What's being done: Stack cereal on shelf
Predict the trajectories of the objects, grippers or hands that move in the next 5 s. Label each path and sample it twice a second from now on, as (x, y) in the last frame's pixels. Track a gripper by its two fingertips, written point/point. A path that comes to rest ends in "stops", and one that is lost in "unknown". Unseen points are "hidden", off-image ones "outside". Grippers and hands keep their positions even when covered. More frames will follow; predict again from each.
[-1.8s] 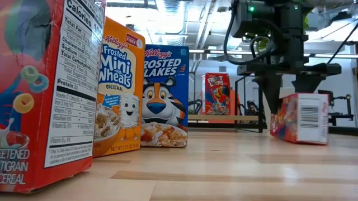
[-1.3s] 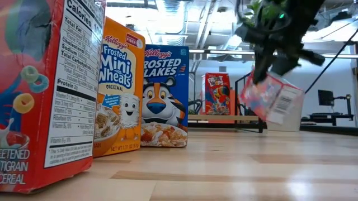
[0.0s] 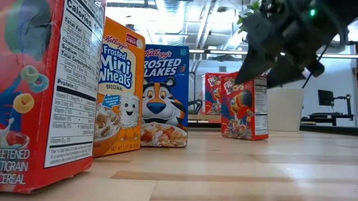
red Froot Loops box: (244, 105) (244, 104) (244, 104) (244, 104) (245, 104) (246, 104) (227, 84) (225, 85) (223, 86) (220, 88) (220, 91)
robot's right gripper: (233, 82)/(253, 88) (252, 63)/(271, 73) (242, 41)/(252, 55) (237, 66)/(247, 76) (238, 77)/(250, 84) (241, 74)/(248, 79) (229, 56)/(231, 61) (227, 59)/(225, 60) (225, 62)/(221, 63) (221, 62)/(218, 63) (222, 70)/(219, 71)

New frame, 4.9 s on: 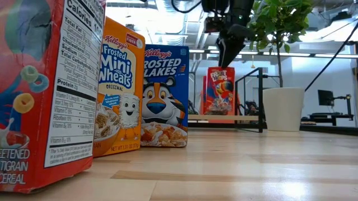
robot's right gripper: (222, 69)/(219, 69) (220, 71)/(217, 71) (221, 73)/(218, 72) (221, 74)/(217, 73) (221, 74)/(217, 73) (222, 74)/(217, 73) (225, 70)/(222, 69) (237, 77)/(235, 77) (230, 77)/(228, 77) (218, 33)/(216, 38) (187, 7)/(181, 25)

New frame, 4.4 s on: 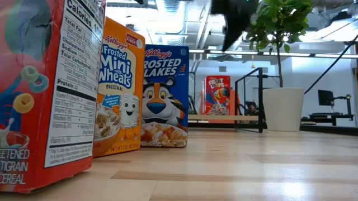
blue Frosted Flakes box: (158, 96) (158, 96) (158, 96) (158, 96) (159, 96) (164, 82) (174, 61) (182, 62) (183, 79) (183, 92) (180, 90)
robot's right gripper: (223, 49)/(222, 52) (193, 5)/(187, 19) (159, 18)/(159, 41) (161, 39)/(162, 59) (173, 57)/(173, 71) (178, 49)/(176, 59) (189, 32)/(187, 40) (189, 53)/(188, 54) (189, 72)/(187, 71) (189, 78)/(186, 77) (186, 77)/(184, 77)

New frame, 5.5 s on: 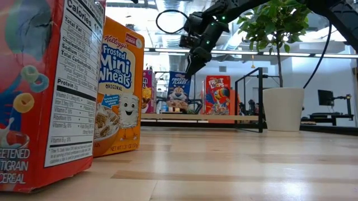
robot's right gripper: (186, 78)/(184, 78) (185, 79)/(184, 79) (185, 80)/(184, 80) (183, 82)/(183, 81) (184, 81)/(183, 82) (184, 82)/(183, 82) (180, 31)/(180, 37) outside/(140, 0) outside/(100, 11) (109, 14)/(94, 25) (113, 60)/(99, 67)

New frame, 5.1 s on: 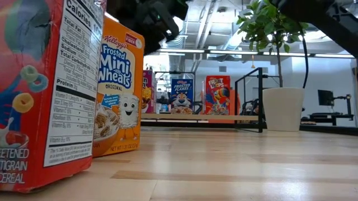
orange Mini Wheats box: hidden hidden hidden (164, 68) (182, 77) (184, 91) (184, 89) (185, 78) (184, 80) (182, 90) (184, 94)
robot's right gripper: (116, 65)/(102, 72) (115, 68)/(103, 73) (126, 58)/(120, 64) (177, 40)/(174, 47) (176, 62)/(176, 66) (182, 77)/(182, 80) (186, 72)/(186, 75) (186, 48)/(185, 53) (183, 65)/(184, 67) (184, 78)/(184, 80) (185, 81)/(185, 82)

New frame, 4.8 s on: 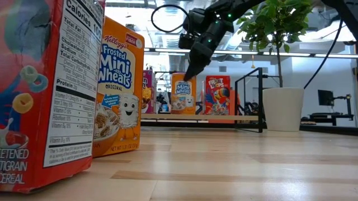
orange Mini Wheats box: (109, 86) (109, 86) (109, 86) (109, 86) (109, 86) (109, 86) (109, 86) (109, 86) (109, 86) (123, 79) (149, 72)
robot's right gripper: (185, 80)/(185, 82) (185, 81)/(185, 82) (183, 74)/(183, 75) (181, 38)/(181, 43) outside outside/(108, 2) outside (127, 18)/(99, 36) (132, 46)/(108, 57) (128, 47)/(111, 55) (155, 37)/(145, 50)

